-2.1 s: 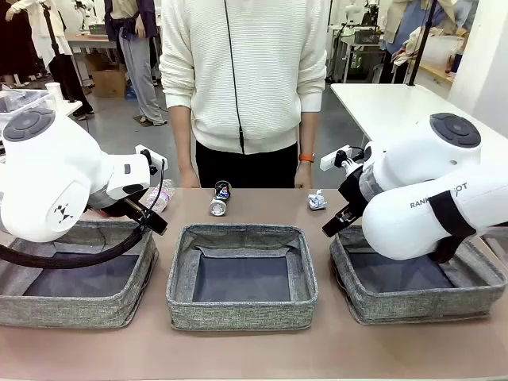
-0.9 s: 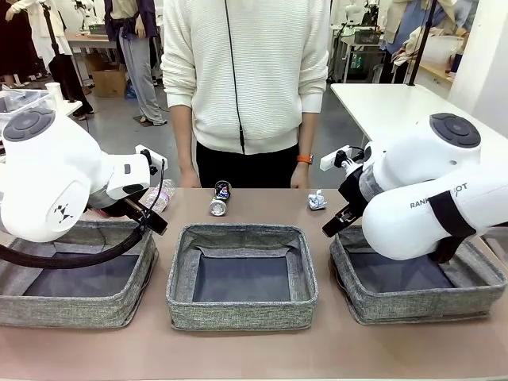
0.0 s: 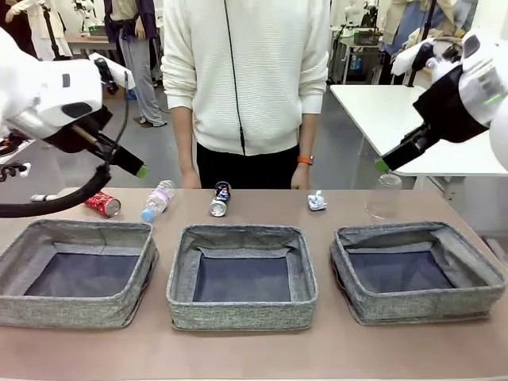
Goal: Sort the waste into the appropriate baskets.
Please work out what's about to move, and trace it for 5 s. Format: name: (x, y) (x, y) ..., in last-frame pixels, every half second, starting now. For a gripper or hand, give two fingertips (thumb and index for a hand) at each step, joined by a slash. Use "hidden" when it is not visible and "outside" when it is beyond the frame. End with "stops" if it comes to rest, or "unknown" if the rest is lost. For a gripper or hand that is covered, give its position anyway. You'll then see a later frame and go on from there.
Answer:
hand on the right: (294, 190)/(299, 199) (294, 189)/(300, 198) (296, 188)/(302, 196) (295, 187)/(301, 191) (293, 164)/(309, 179) (293, 158)/(311, 176) (293, 156)/(312, 175) stops
robot's left gripper: (138, 170)/(108, 149) (88, 180)/(73, 182) outside (5, 169)/(16, 209) outside/(10, 211) stops
robot's right gripper: (409, 139)/(381, 159) (427, 188)/(410, 186) (498, 180)/outside (487, 173)/(502, 132) (491, 174)/(506, 132) (490, 174)/(506, 133) (458, 173)/(465, 137) (348, 186)/(328, 181) (356, 174)/(330, 178) (353, 189)/(326, 196) (336, 189)/(311, 193)

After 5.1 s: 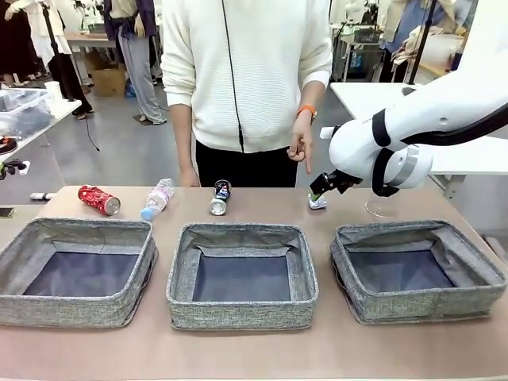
crumpled white paper: (317, 201) (317, 201) (318, 201) (319, 201) (320, 200) (321, 200) (352, 199) (382, 198) (366, 185) (317, 154) (256, 83)
hand on the left: (197, 191)/(190, 201) (197, 191)/(190, 201) (197, 191)/(190, 201) (197, 192)/(190, 201) (197, 192)/(190, 201) (197, 192)/(190, 202) (191, 191)/(184, 201) (185, 190)/(179, 200) (182, 190)/(177, 200) (185, 191)/(179, 200) (201, 191)/(195, 201)
hand on the right: (290, 155)/(309, 174) (290, 156)/(308, 174) (290, 156)/(308, 174) (290, 157)/(308, 175) (291, 157)/(309, 176) (291, 158)/(310, 177) (287, 171)/(301, 184) (283, 183)/(292, 191) (282, 188)/(289, 195) (285, 189)/(291, 197) (295, 191)/(300, 200)
robot's right gripper: (335, 188)/(310, 192) (327, 186)/(302, 190) (321, 193)/(299, 196) (317, 194)/(303, 195) (311, 194)/(307, 194) (315, 192)/(313, 192) (373, 179)/(371, 179) (393, 184)/(390, 184) (367, 190)/(363, 189) (309, 135)/(304, 134) (247, 49)/(241, 49)

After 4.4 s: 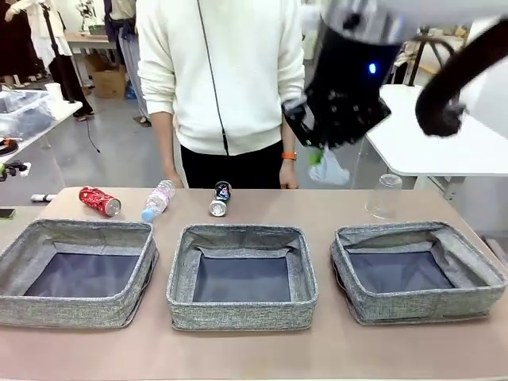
crumpled white paper: (329, 168) (268, 97) (220, 40) (227, 41) (244, 50) (241, 48) (241, 48) (241, 48) (241, 48) (241, 48) (322, 114)
hand on the left: (182, 190)/(176, 200) (198, 191)/(192, 200) (210, 192)/(203, 201) (203, 193)/(196, 202) (191, 193)/(184, 203) (192, 194)/(185, 203) stops
hand on the right: (283, 189)/(290, 196) (293, 191)/(299, 199) (301, 192)/(306, 202) (298, 194)/(303, 202) (286, 193)/(291, 202) (286, 194)/(292, 202) (289, 189)/(292, 198) (303, 170)/(302, 181) (337, 166)/(359, 181) (345, 168)/(373, 184) (348, 167)/(380, 184)
robot's right gripper: (324, 154)/(320, 154) (258, 61)/(252, 61) (224, 16)/(218, 15) (235, 26)/(229, 25) (245, 32)/(239, 31) (243, 31)/(237, 30) (243, 31)/(237, 30) (243, 31)/(237, 30) (243, 31)/(237, 30) (243, 31)/(237, 30) (315, 97)/(311, 96)

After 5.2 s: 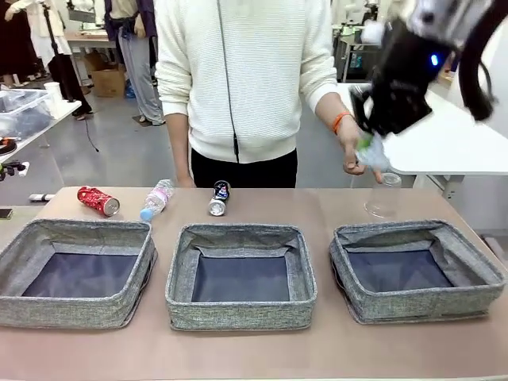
crumpled white paper: (373, 155) (398, 198) (412, 225) (397, 243) (388, 263) stops
hand on the left: (194, 194)/(188, 203) (195, 194)/(189, 203) (195, 194)/(189, 203) (193, 194)/(187, 203) (188, 194)/(181, 203) (174, 192)/(168, 201) (174, 191)/(168, 201) (177, 193)/(170, 202) (194, 193)/(187, 202) (174, 178)/(177, 185) (143, 168)/(124, 176)
hand on the right: (349, 167)/(381, 183) (351, 167)/(382, 184) (352, 168)/(384, 184) (350, 169)/(382, 185) (332, 168)/(355, 178) (291, 184)/(300, 190) (278, 188)/(285, 196) (280, 191)/(285, 199) (290, 192)/(295, 201) stops
robot's right gripper: (367, 146)/(363, 145) (412, 202)/(409, 201) (415, 219)/(396, 208) (415, 218)/(394, 206) (421, 220)/(385, 198) (401, 184)/(376, 142) (430, 169)/(424, 113) stops

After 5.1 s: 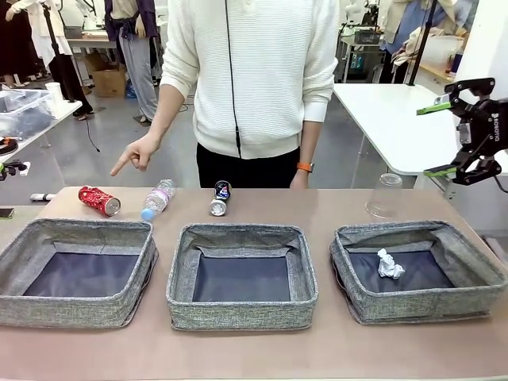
robot's left gripper: outside/(9, 212) outside/(9, 212) (42, 162)/(20, 181) (62, 159)/(35, 173) (77, 173)/(47, 179) (90, 174)/(65, 169) (77, 189)/(73, 174) (73, 188)/(74, 167) (60, 199)/(81, 176) (80, 195)/(97, 175) (89, 204)/(103, 185)

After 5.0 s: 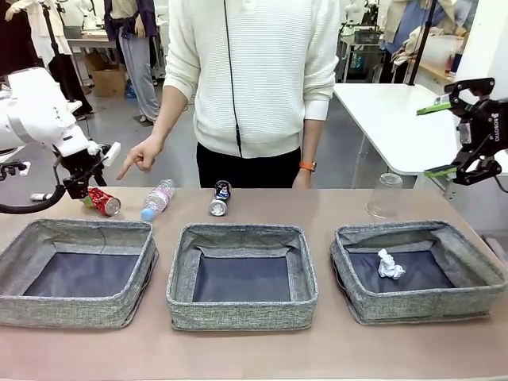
red soda can: (99, 201) (99, 201) (94, 202) (90, 202) (64, 184) (37, 157) (36, 153) (42, 139) (87, 104) (151, 90) (193, 74)
hand on the left: (144, 169)/(118, 179) (144, 170)/(119, 179) (144, 170)/(119, 179) (142, 169)/(117, 179) (149, 174)/(132, 182) (166, 185)/(160, 192) (170, 187)/(162, 196) (171, 188)/(164, 198) (178, 189)/(171, 199) (193, 191)/(186, 201) (206, 192)/(199, 201)
hand on the right: (294, 192)/(299, 201) (294, 192)/(300, 201) (294, 192)/(299, 201) (293, 192)/(298, 201) (289, 192)/(294, 201) (278, 192)/(284, 201) (268, 190)/(275, 199) (269, 190)/(275, 199) (274, 191)/(280, 199) (285, 192)/(291, 201) (297, 193)/(302, 202)
robot's left gripper: (89, 204)/(103, 185) (95, 206)/(103, 196) (89, 209)/(96, 199) (85, 206)/(90, 201) (70, 193)/(73, 189) (22, 159)/(28, 158) (35, 161)/(40, 162) (41, 148)/(41, 150) (102, 111)/(93, 117) (188, 97)/(172, 103) (201, 78)/(182, 81)

